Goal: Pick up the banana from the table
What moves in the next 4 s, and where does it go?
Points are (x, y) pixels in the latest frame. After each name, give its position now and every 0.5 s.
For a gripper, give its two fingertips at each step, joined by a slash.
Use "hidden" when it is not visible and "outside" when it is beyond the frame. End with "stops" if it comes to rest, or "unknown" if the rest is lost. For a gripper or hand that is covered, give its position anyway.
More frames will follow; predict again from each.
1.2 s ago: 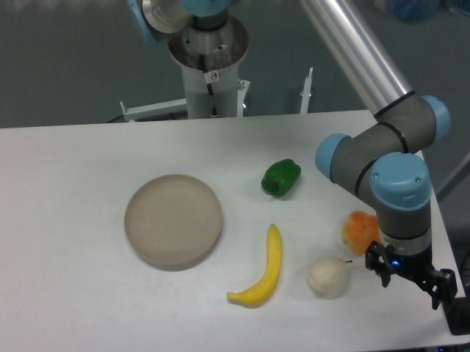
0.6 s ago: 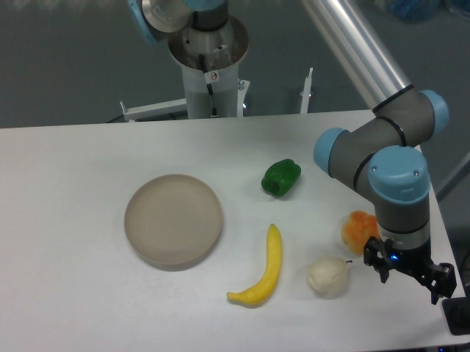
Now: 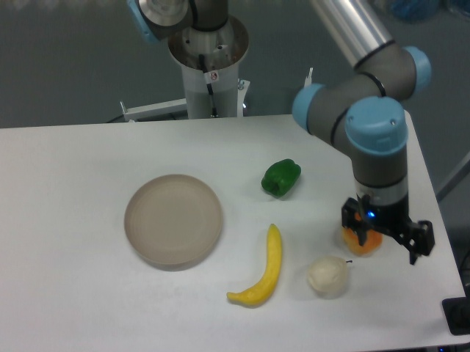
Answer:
yellow banana: (266, 274) (266, 274) (266, 274) (266, 274) (266, 275) (274, 276) (292, 266) (324, 240) (328, 241)
gripper: (415, 262)/(368, 245) (337, 248)/(293, 234) (292, 282)/(251, 267) (293, 290)/(254, 276) (285, 288)/(256, 277) (280, 286)/(264, 280) (306, 277)/(288, 271) (340, 250)/(321, 243) (343, 251)/(325, 244)

